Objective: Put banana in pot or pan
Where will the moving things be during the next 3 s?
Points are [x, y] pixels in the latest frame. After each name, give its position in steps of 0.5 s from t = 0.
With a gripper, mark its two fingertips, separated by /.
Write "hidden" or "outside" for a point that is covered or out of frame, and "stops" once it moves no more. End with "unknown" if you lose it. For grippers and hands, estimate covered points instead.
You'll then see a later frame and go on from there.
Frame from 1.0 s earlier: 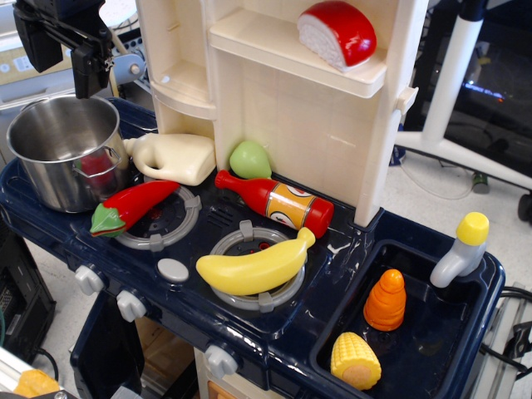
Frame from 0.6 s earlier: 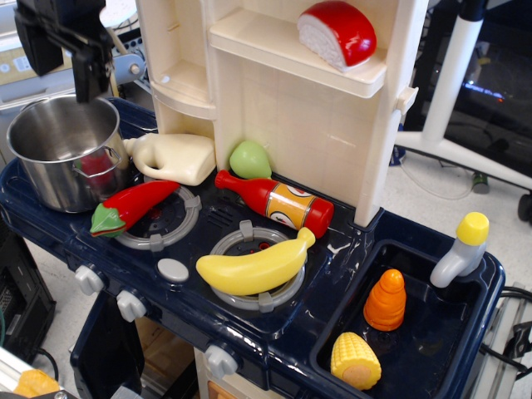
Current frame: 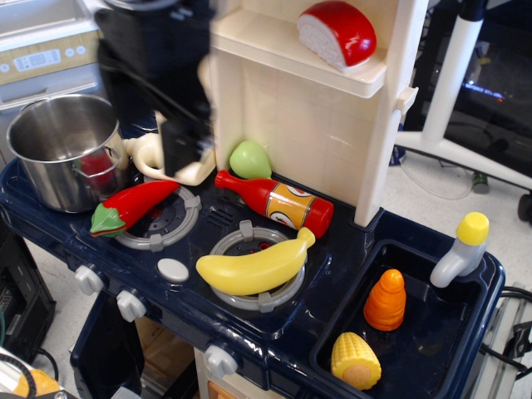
yellow toy banana: [257, 270] [257, 270] [257, 270] [259, 272] [267, 283] [194, 228] [85, 131]
black robot gripper: [130, 134]/[177, 172] [194, 171]/[237, 216] [233, 213]/[270, 259] [245, 246]/[281, 296] [263, 268]/[291, 315] [190, 216]/[216, 259] [75, 121]/[106, 164]

